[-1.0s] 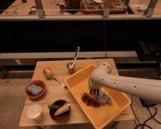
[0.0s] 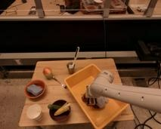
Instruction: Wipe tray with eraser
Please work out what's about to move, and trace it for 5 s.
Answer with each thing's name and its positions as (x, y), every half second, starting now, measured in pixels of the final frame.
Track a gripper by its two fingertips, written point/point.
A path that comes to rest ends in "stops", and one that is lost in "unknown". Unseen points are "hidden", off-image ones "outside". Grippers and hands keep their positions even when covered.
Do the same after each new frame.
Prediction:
grey cloth: (100, 102) (106, 109) (110, 109) (112, 106) (106, 99) (104, 100) (109, 104) (113, 106) (114, 103) (111, 99) (103, 94)
robot's right gripper: (89, 96)/(88, 96) (94, 103)/(93, 103) (105, 104)/(103, 104) (108, 99)/(107, 98) (97, 90)/(96, 90) (89, 92)/(88, 92) (94, 96)/(93, 97) (105, 101)/(104, 101) (107, 95)/(106, 95) (100, 89)/(99, 89) (88, 88)/(87, 88)

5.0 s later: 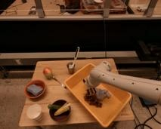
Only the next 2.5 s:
grey cloth: (103, 94) (99, 95) (107, 103) (112, 107) (114, 107) (115, 103)
robot's right gripper: (88, 88)/(87, 88) (84, 94)/(83, 95) (92, 100)/(91, 101) (101, 104)/(100, 104) (108, 103)/(107, 103) (109, 95)/(108, 95)

